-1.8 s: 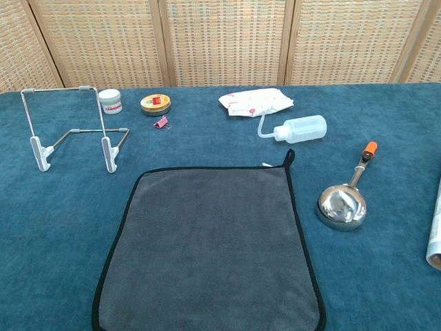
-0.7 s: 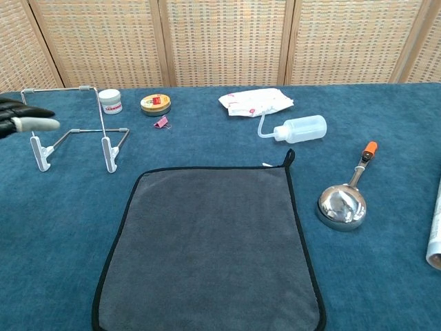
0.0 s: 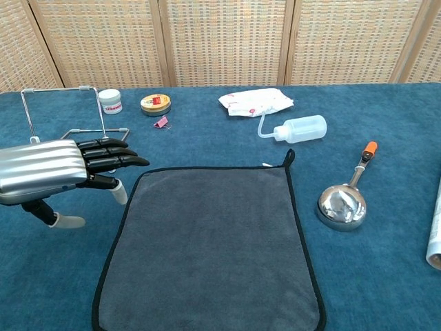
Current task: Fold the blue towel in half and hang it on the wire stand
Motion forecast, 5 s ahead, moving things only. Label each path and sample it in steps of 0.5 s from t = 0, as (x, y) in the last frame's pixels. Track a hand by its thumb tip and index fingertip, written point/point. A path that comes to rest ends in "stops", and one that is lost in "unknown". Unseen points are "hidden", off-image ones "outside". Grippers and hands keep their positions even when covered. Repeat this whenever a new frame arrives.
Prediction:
blue and grey towel: (210, 251) (210, 251) (210, 251) (211, 251) (213, 251) (215, 251) (219, 250) (229, 249) (243, 248) (253, 248) (259, 249)
five-fingered robot hand: (83, 223)/(124, 202) (107, 232)/(145, 218) (117, 235)/(152, 223) (126, 233)/(157, 223) (134, 224)/(160, 221) (143, 217)/(160, 220) (161, 209)/(168, 216) (196, 203)/(202, 212) (234, 204)/(238, 214) (260, 207)/(266, 216) (273, 212)/(308, 205)

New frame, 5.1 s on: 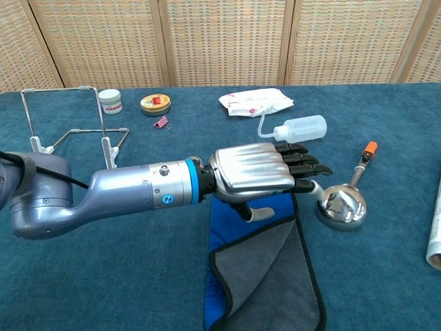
five-fingered robot hand: (273, 212)/(322, 198) (264, 193)/(328, 158) (225, 226)/(272, 212) (209, 251)/(249, 244) (212, 263)/(249, 257) (199, 251)/(260, 234) (196, 268)/(254, 252) (214, 273)/(260, 264) (240, 272)/(262, 273) (269, 287)/(278, 294) (289, 265)/(375, 235)

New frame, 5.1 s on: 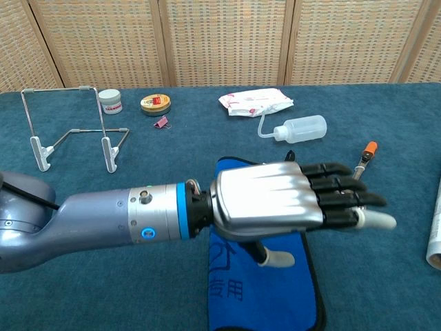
blue and grey towel: (260, 250) (260, 250) (260, 250) (260, 250) (260, 251) (260, 252) (260, 252) (260, 252) (260, 251) (260, 249) (252, 228)
five-fingered robot hand: (293, 261)/(395, 223) (245, 171)/(290, 127) (220, 158)/(246, 125) (223, 165)/(240, 140) (222, 175)/(235, 156) (223, 181)/(234, 165) (223, 181)/(232, 165) (223, 179)/(232, 164) (225, 179)/(232, 164) (226, 176)/(229, 164) (221, 151)/(223, 138)

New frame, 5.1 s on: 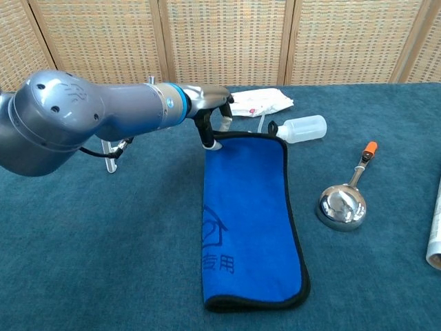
blue and grey towel: (251, 224) (221, 145) (176, 87) (114, 52) (87, 67) (60, 79) (61, 93) (61, 104) (63, 115) (69, 120) (69, 120)
five-fingered robot hand: (220, 147)/(223, 134) (197, 76)/(199, 62) (155, 26)/(158, 11) outside outside outside outside outside outside (0, 114)/(10, 72) outside

